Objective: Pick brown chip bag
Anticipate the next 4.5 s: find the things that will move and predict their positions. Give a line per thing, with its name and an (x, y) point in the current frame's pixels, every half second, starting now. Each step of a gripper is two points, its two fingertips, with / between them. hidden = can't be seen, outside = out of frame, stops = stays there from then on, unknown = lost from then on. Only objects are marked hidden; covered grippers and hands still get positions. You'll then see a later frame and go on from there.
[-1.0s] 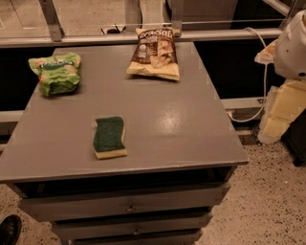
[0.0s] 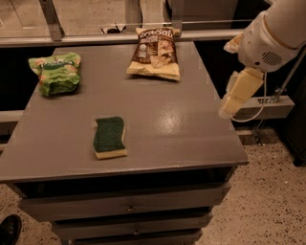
brown chip bag: (154, 54) (154, 54) (154, 54) (154, 54) (154, 54) (154, 54) (154, 54) (156, 53) (159, 52) (164, 46)
robot gripper: (225, 117)/(222, 111) (208, 103)/(204, 98) (190, 90)/(187, 85) (171, 77)/(168, 72) (146, 63)/(145, 58) (142, 58)/(143, 56) (143, 56)/(146, 58) (149, 56)/(152, 61) (159, 52)/(160, 58) (163, 45)/(164, 51)

